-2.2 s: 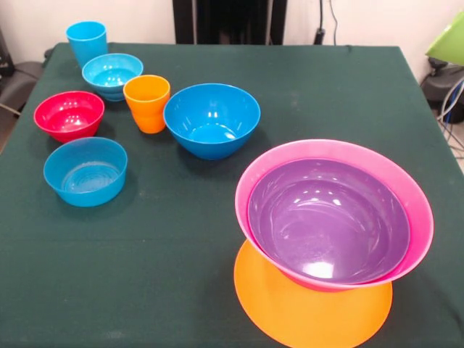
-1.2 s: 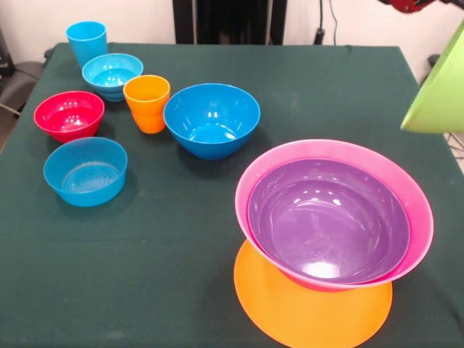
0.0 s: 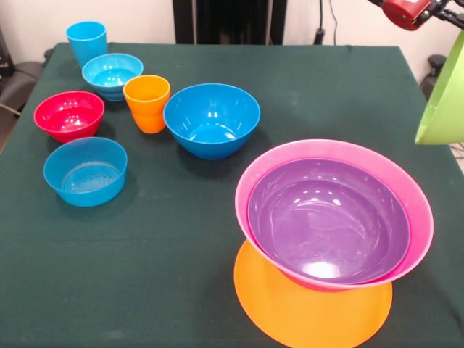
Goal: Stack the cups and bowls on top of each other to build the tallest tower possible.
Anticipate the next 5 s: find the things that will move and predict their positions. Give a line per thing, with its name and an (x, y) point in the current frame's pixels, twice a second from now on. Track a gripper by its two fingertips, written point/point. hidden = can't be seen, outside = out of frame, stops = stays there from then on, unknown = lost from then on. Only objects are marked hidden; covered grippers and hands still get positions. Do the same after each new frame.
light green bowl: (458, 95) (460, 75) (460, 58) (457, 43) (442, 45) (444, 49) (442, 51) (423, 68) (403, 100) (390, 121) (380, 131)
robot gripper: outside outside outside outside outside outside outside (390, 4)/(386, 20) (379, 27)/(374, 42) (364, 55)/(359, 68) (351, 71)/(346, 84)

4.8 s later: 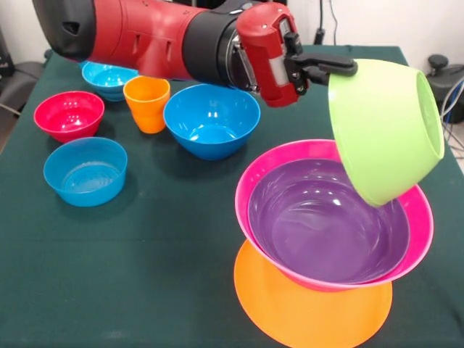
light green bowl: (384, 128) (374, 135) (368, 134) (370, 120) (385, 104) (411, 93) (431, 91) (434, 91) (438, 78) (441, 73) (447, 67)
robot gripper: (356, 67)/(351, 80) (343, 78)/(338, 89) (334, 80)/(329, 91) (331, 67)/(328, 78) (344, 50)/(340, 63) (368, 43)/(363, 56) (386, 48)/(381, 61) (391, 57)/(386, 68) (396, 49)/(391, 60) (400, 44)/(395, 56) (409, 40)/(404, 52)

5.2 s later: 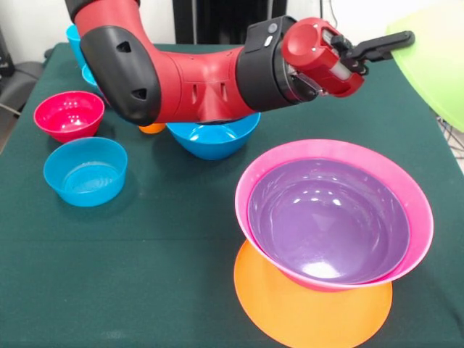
light green bowl: (450, 63) (455, 55) (458, 52) (456, 59) (449, 70) (438, 80) (428, 86) (416, 93) (407, 98) (401, 100) (399, 98)
robot gripper: (414, 38)/(409, 49) (425, 32)/(419, 44) (432, 31)/(426, 43) (429, 34)/(423, 46) (419, 40)/(413, 52) (407, 47)/(401, 59) (397, 52)/(392, 65) (385, 61)/(380, 73) (375, 68)/(370, 79) (369, 71)/(364, 82) (366, 71)/(362, 81)

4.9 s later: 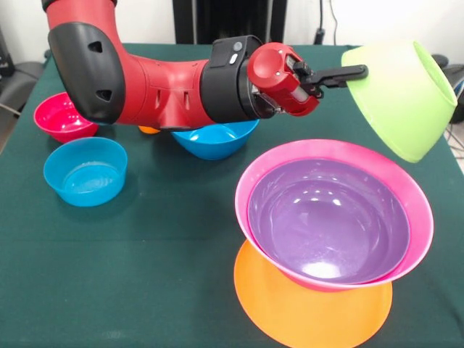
light green bowl: (399, 99) (397, 96) (397, 89) (397, 83) (398, 79) (399, 78) (400, 76) (402, 73) (403, 71) (399, 69) (406, 64)
robot gripper: (367, 71)/(362, 81) (364, 71)/(360, 80) (364, 66)/(359, 75) (363, 60)/(359, 70) (364, 57)/(360, 67) (365, 55)/(361, 66) (367, 54)/(362, 64) (370, 51)/(365, 62) (370, 50)/(366, 60) (364, 47)/(361, 58) (370, 42)/(367, 53)

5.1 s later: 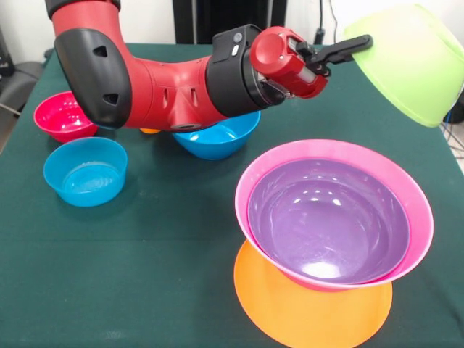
light green bowl: (407, 63) (410, 62) (413, 64) (417, 68) (418, 73) (417, 76) (412, 87) (404, 119) (400, 131) (401, 128) (405, 128)
robot gripper: (372, 41)/(368, 52) (374, 40)/(370, 51) (378, 42)/(374, 53) (383, 45)/(379, 56) (385, 49)/(380, 61) (384, 51)/(379, 62) (380, 63)/(375, 74) (368, 98)/(363, 109) (363, 112)/(358, 123) (366, 110)/(361, 120) (373, 109)/(368, 120)

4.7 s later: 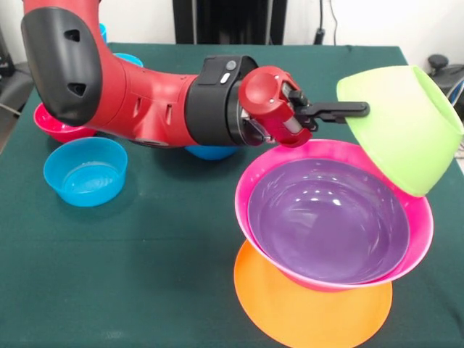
light green bowl: (402, 127) (406, 129) (401, 129) (395, 129) (393, 128) (395, 124) (393, 120) (388, 119) (380, 116) (370, 117) (352, 116)
large pink bowl: (334, 215) (334, 215) (331, 215) (326, 215) (322, 215) stops
purple bowl: (328, 221) (328, 221) (326, 221) (321, 221) (318, 222) stops
robot gripper: (368, 109)/(363, 119) (376, 110)/(370, 120) (373, 113)/(367, 123) (370, 114)/(365, 124) (369, 110)/(364, 120) (373, 102)/(368, 113) (372, 100)/(366, 110) (368, 102)/(362, 111) (363, 102)/(358, 111) (355, 104)/(350, 112) (341, 106)/(336, 113)

